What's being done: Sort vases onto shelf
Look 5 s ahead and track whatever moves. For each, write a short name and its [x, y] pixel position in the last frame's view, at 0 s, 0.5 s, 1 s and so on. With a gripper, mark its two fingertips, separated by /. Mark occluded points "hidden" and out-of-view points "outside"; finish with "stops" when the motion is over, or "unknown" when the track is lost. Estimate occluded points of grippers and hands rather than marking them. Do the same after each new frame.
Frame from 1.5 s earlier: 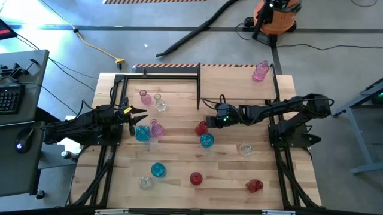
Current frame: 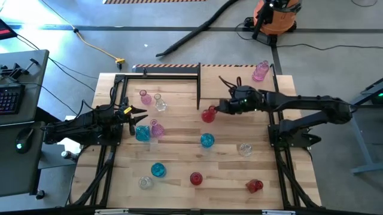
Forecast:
red round glass vase: [209, 115] [220, 101] [232, 87] [235, 82] [239, 77] [242, 74] stops
robot's right gripper: [215, 108]/[215, 108] [227, 93]/[227, 93] [237, 81]/[237, 81] [244, 74]/[244, 74] [246, 69]/[246, 69] stops

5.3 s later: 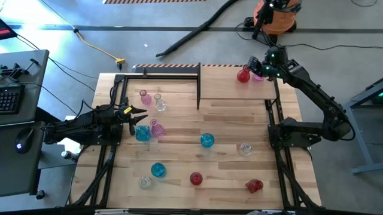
robot's right gripper: [248, 68]/[248, 68] [248, 66]/[248, 67] [249, 66]/[250, 67] [252, 63]/[253, 64] [258, 71]/[260, 72] [259, 73]/[261, 74] [260, 71]/[262, 72] [262, 70]/[264, 71] [260, 69]/[261, 70] [268, 71]/[270, 71] [270, 75]/[271, 74]

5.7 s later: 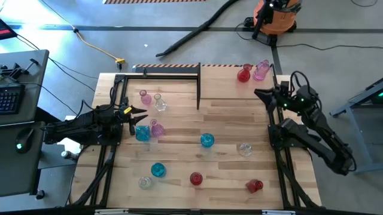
robot's left gripper: [147, 111]/[148, 115] [147, 111]/[148, 115] [147, 111]/[148, 115] [148, 113]/[148, 117] [139, 99]/[140, 103] [143, 98]/[144, 102] [149, 101]/[150, 105] [148, 106]/[148, 109] [146, 118]/[147, 120] [149, 119]/[150, 121] [150, 125]/[151, 127]
robot's right gripper: [254, 92]/[254, 91] [246, 96]/[246, 95] [244, 98]/[244, 97] stops

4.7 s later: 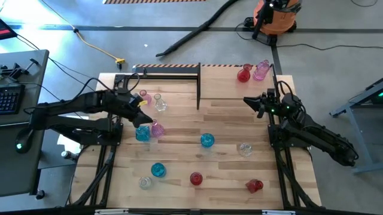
robot's left gripper: [152, 119]/[153, 121] [147, 131]/[149, 132] [141, 131]/[144, 132] [142, 130]/[145, 132] [141, 130]/[144, 132] [142, 130]/[145, 132] [143, 130]/[145, 132] [144, 130]/[144, 130] [141, 130]/[142, 131] [138, 130]/[139, 131] [135, 129]/[135, 129]

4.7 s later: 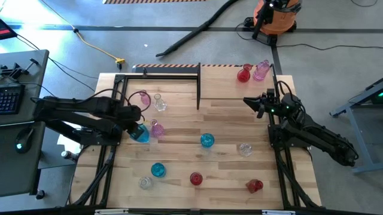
teal faceted glass vase: [140, 133] [140, 131] [143, 126] [150, 120] [158, 114] [168, 110] [179, 106] [185, 106] [189, 105] stops
robot's left gripper: [137, 130]/[137, 130] [134, 129]/[135, 129] [137, 122]/[138, 123] [144, 116]/[144, 117] [151, 111]/[152, 112] [163, 105]/[163, 106] [174, 103]/[174, 104] [178, 102]/[179, 103] [182, 100]/[183, 101] stops
robot's right gripper: [243, 100]/[243, 99] [243, 100]/[243, 99] [243, 100]/[243, 99] [243, 100]/[243, 99] [243, 100]/[243, 99] [243, 100]/[243, 99] [243, 100]/[243, 99] [243, 100]/[243, 99] [243, 100]/[243, 99] [242, 106]/[242, 103] [244, 118]/[241, 112]

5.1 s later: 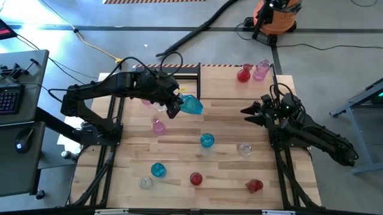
robot's right gripper: [244, 118]/[241, 112] [242, 108]/[241, 107] [244, 107]/[240, 106] [246, 98]/[242, 99] [254, 92]/[246, 89] [243, 89]/[238, 83] [230, 95]/[226, 85] [214, 106]/[210, 95] [203, 112]/[203, 97] [198, 115]/[200, 100] [191, 117]/[194, 101]

